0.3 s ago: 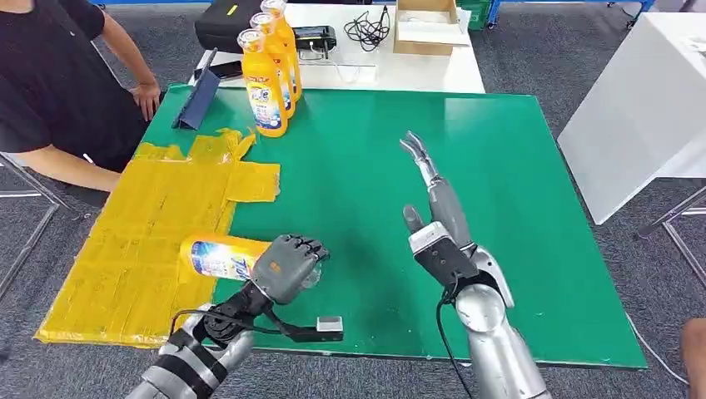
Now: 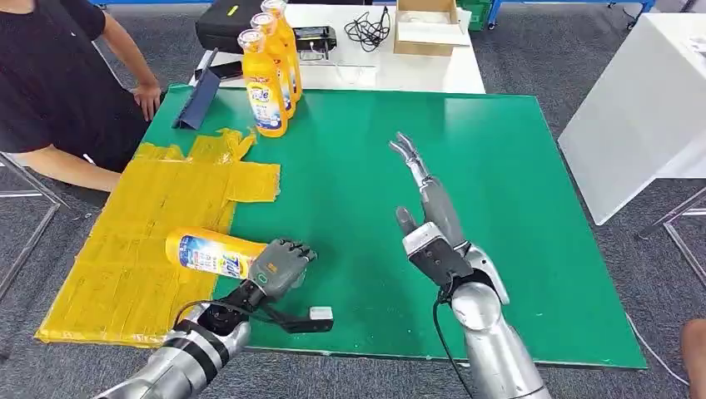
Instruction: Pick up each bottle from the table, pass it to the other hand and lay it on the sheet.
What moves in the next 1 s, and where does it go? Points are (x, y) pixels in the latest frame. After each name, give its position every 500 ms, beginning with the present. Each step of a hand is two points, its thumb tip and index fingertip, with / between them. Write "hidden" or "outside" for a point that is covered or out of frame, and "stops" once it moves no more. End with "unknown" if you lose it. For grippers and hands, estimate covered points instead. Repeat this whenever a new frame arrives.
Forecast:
orange detergent bottle: (227, 256) (233, 245) (244, 244)
left robot hand: (296, 281)/(316, 256) (297, 268)/(318, 226) (269, 258)/(285, 187)
right robot hand: (400, 207)/(389, 143) (396, 214)/(385, 151) (385, 257)/(374, 190)

